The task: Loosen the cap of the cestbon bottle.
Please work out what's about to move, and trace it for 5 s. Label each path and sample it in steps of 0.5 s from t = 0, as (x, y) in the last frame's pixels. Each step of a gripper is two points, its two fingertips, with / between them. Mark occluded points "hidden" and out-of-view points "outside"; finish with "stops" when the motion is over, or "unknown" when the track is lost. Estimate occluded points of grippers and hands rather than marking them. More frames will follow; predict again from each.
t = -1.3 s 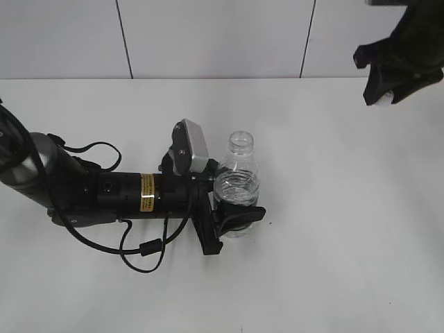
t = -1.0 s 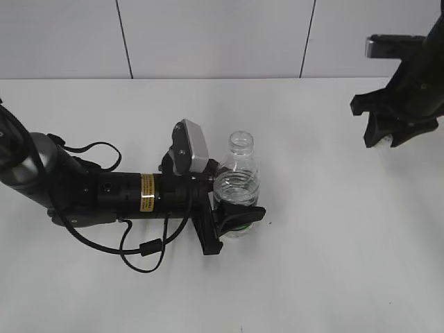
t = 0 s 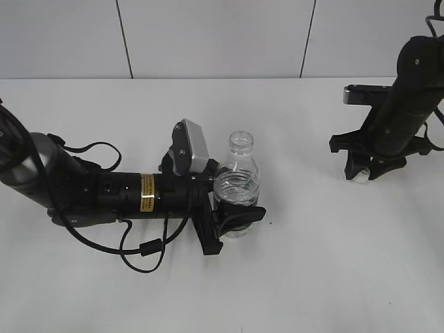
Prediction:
robot's left gripper: (257, 189)/(264, 212) (257, 189)/(264, 212) (256, 189)/(264, 212) (254, 182)/(265, 212) (255, 175)/(267, 205) (258, 154)/(271, 185) (259, 100)/(275, 133) (235, 45)/(259, 74) (70, 29)/(105, 48) (25, 109)/(54, 116) outside
robot's right gripper: (349, 179)/(366, 179) (343, 181)/(369, 181) (341, 159)/(367, 159) (342, 155)/(368, 156) (343, 157)/(369, 158) (348, 149)/(375, 150) (354, 135)/(382, 135) (365, 100)/(394, 100) (371, 83)/(401, 83) (383, 60)/(414, 62) (433, 104)/outside

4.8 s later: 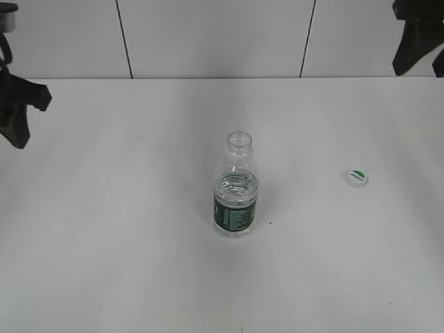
robot's left gripper: outside/(20, 133) outside outside outside stops
robot's right gripper: (401, 73)/(434, 74) outside outside outside stops

